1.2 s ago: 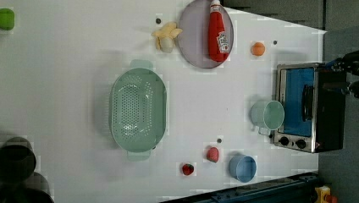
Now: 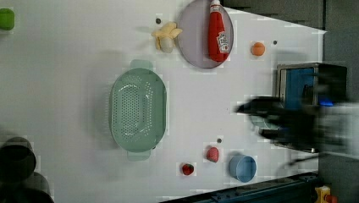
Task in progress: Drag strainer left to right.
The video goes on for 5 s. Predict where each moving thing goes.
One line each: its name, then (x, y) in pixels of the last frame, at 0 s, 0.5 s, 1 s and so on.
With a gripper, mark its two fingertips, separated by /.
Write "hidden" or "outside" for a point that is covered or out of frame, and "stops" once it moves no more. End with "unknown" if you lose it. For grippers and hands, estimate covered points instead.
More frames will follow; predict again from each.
green oval strainer: (139, 110) (139, 110) (139, 110) (142, 110) (150, 112) (161, 116) (182, 112) (208, 112) (230, 111) (241, 110) (243, 110)
black robot gripper: (234, 110)/(259, 133) (167, 113)/(186, 140) (148, 103)/(157, 133) (146, 99)/(151, 127) (157, 97)/(160, 124) (169, 99)/(171, 125) (189, 97)/(190, 122) (211, 97)/(212, 121) (231, 98)/(232, 121) (241, 97)/(243, 119) (246, 95)/(250, 117)

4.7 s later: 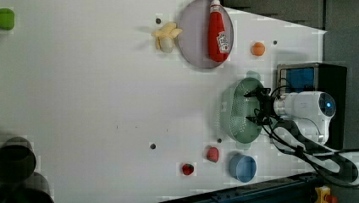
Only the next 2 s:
black robot gripper: (243, 95)/(246, 118) (249, 94)/(254, 117) (281, 93)/(289, 119) (318, 101)/(326, 127) (351, 111)/(357, 138)

